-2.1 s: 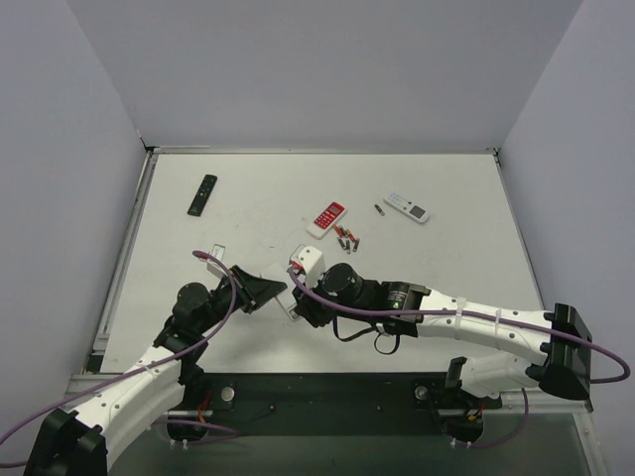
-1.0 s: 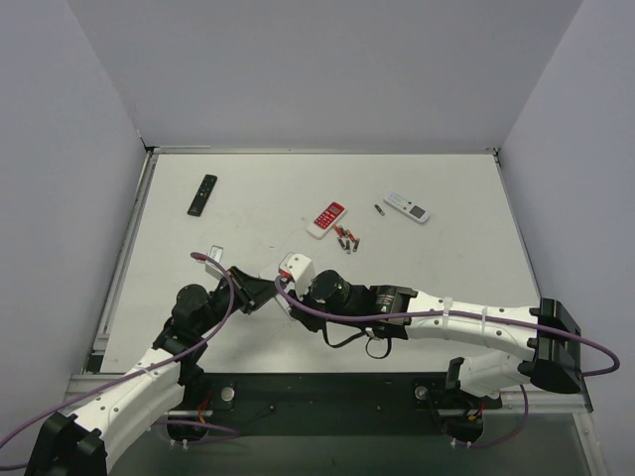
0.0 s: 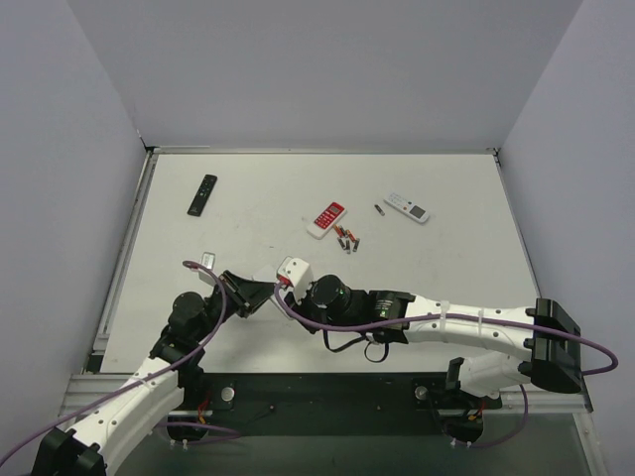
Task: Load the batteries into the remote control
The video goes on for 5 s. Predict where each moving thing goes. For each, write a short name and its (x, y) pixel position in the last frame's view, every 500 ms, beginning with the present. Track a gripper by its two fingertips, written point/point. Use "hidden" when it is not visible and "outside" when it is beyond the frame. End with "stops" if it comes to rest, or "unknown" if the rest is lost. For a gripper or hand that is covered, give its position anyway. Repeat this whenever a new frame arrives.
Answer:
robot's left gripper: (277, 286)/(278, 283) (273, 287)/(274, 284) (271, 287)/(271, 284) (272, 287)/(274, 285) (272, 282)/(274, 282) (272, 280)/(274, 280) (272, 279)/(274, 279) (272, 279)/(274, 279) (267, 273)/(269, 273) stops
robot's right gripper: (288, 310)/(288, 310) (287, 311)/(287, 311) (294, 307)/(294, 307) (305, 303)/(315, 292) (299, 310)/(319, 294) (290, 309)/(309, 295) (286, 306)/(302, 295) (291, 299)/(307, 287) (342, 237)/(362, 235) (366, 231)/(374, 232) (358, 241)/(365, 242)

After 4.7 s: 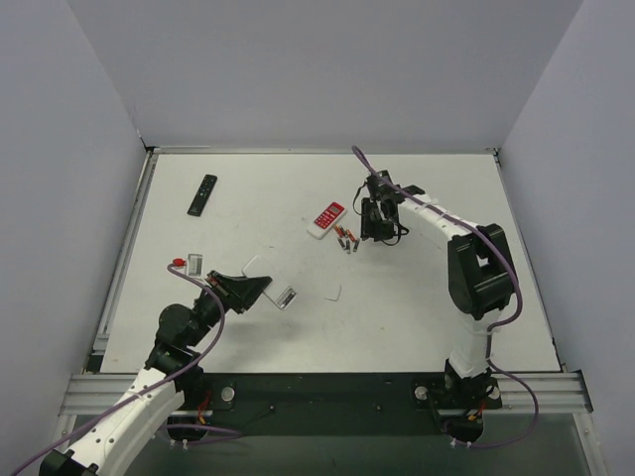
white remote with open battery compartment: (270, 283) (270, 283) (270, 285) (271, 285) (271, 285) (267, 277) (262, 272) (258, 269) (255, 268) (252, 266) (250, 265)
small battery: (356, 244) (360, 246) (362, 246) (366, 247) (362, 248) (341, 249) (309, 266) (288, 276) (281, 279) (276, 279) (273, 278)
robot's left gripper: (267, 275)/(269, 276) (267, 276)/(269, 277) (267, 278)/(269, 278) (269, 279)/(271, 279) (270, 279)/(272, 279) (264, 270)/(265, 270) (257, 264)/(257, 264) (255, 262)/(254, 261) (253, 260)/(252, 260) (250, 259)/(248, 258) (248, 258)/(246, 258)
robot's right gripper: (364, 239)/(371, 239) (357, 242)/(363, 242) (359, 242)/(362, 242) (364, 241)/(366, 241) (366, 248)/(367, 248) (341, 234)/(341, 234) (304, 251)/(305, 251) (285, 263)/(285, 263) (277, 262)/(278, 262) (273, 261)/(274, 260) (271, 263)/(271, 263)

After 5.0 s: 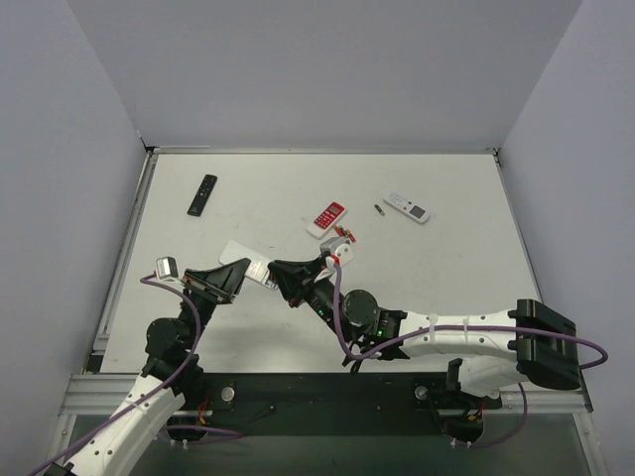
robot's right gripper: (271, 263)/(271, 263) (270, 264)/(271, 264) (268, 267)/(268, 267) (267, 267)/(268, 267) (267, 270)/(272, 267) (269, 271)/(276, 267) (266, 272)/(279, 265) (267, 273)/(286, 261) (279, 251)/(295, 244) (274, 257)/(284, 255) (276, 256)/(284, 256)

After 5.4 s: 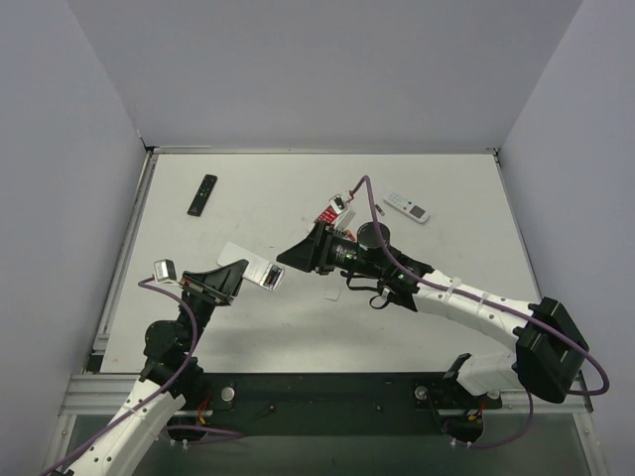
white remote with open battery compartment: (250, 267) (250, 267) (250, 267) (251, 267) (253, 270) (255, 272) (255, 273) (255, 274) (256, 274) (260, 279) (263, 286)
small battery: (275, 279) (275, 279) (274, 279) (274, 280) (276, 282) (278, 286) (277, 287) hidden (277, 287) (281, 293) (283, 300)
robot's left gripper: (246, 260)/(244, 259) (246, 260)/(244, 259) (246, 260)/(243, 259) (246, 260)/(243, 259) (247, 261)/(245, 260) (250, 265)/(249, 263) (251, 266)/(250, 264) (251, 266)/(250, 264) (251, 267)/(251, 266) (256, 273)/(257, 271) (259, 281)/(261, 278)
robot's right gripper: (278, 257)/(285, 257) (278, 256)/(285, 256) (276, 261)/(281, 262) (275, 262)/(280, 262) (273, 263)/(277, 262) (280, 270)/(284, 267) (280, 272)/(283, 269) (277, 278)/(279, 275) (291, 274)/(305, 260) (339, 281)/(359, 268) (340, 307)/(356, 290)

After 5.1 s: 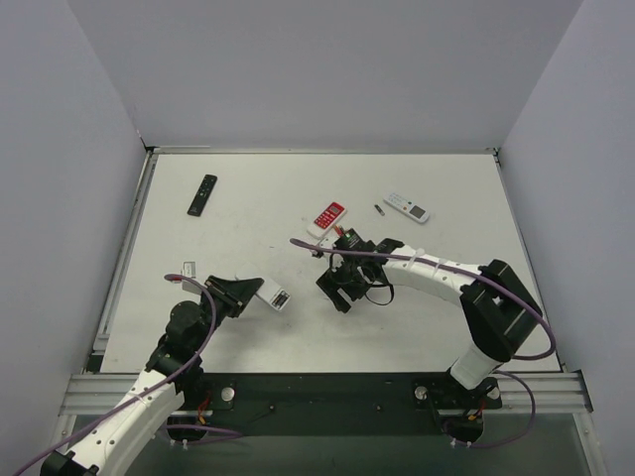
white remote with open battery compartment: (263, 287) (263, 287) (263, 287) (263, 288) (264, 289) (261, 285) (257, 279) (254, 274) (254, 273) (261, 281) (273, 293)
small battery: (283, 300) (283, 300) (283, 301) (283, 302) (283, 302) (281, 298) (277, 290) (275, 285) (275, 283) (280, 290) (290, 304)
white battery cover: (332, 292) (332, 292) (332, 292) hidden hidden hidden hidden hidden (320, 320) (368, 341) (375, 343)
robot's left gripper: (259, 281)/(261, 278) (260, 282)/(261, 279) (260, 283)/(261, 280) (259, 283)/(261, 280) (260, 284)/(261, 281) (257, 281)/(258, 277) (252, 274)/(252, 271) (251, 268)/(250, 265) (251, 267)/(250, 264) (256, 275)/(257, 271) (271, 288)/(273, 284)
robot's right gripper: (337, 307)/(353, 289) (330, 305)/(340, 285) (330, 305)/(338, 288) (327, 304)/(333, 291) (324, 306)/(330, 295) (322, 298)/(330, 287) (301, 286)/(311, 274) (285, 292)/(294, 280) (287, 282)/(288, 281) (335, 295)/(346, 286) (308, 307)/(331, 292)

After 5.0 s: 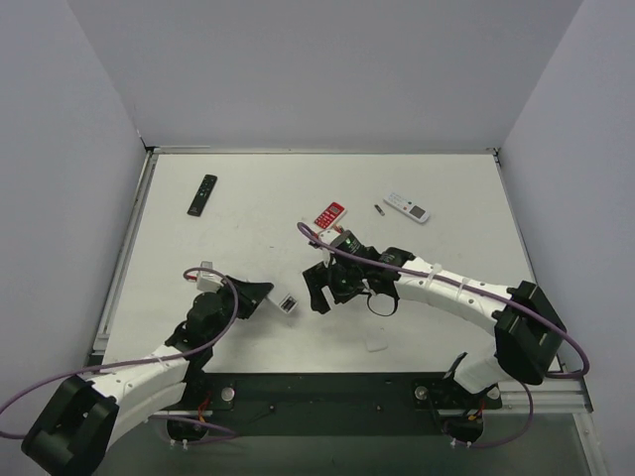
white remote with open battery compartment: (273, 294) (274, 291) (273, 287) (271, 285) (272, 285) (273, 284) (272, 280) (266, 279) stops
small battery: (290, 304) hidden hidden hidden hidden hidden hidden (288, 284) stops
robot's right gripper: (311, 307)/(334, 292) (285, 307)/(307, 291) (279, 307)/(292, 296) (280, 307)/(290, 295) (280, 304)/(290, 290) (282, 306)/(291, 293) (289, 301)/(310, 281) (358, 329)/(389, 318) (368, 345)/(395, 338) (366, 350)/(387, 344) (354, 341)/(367, 334)

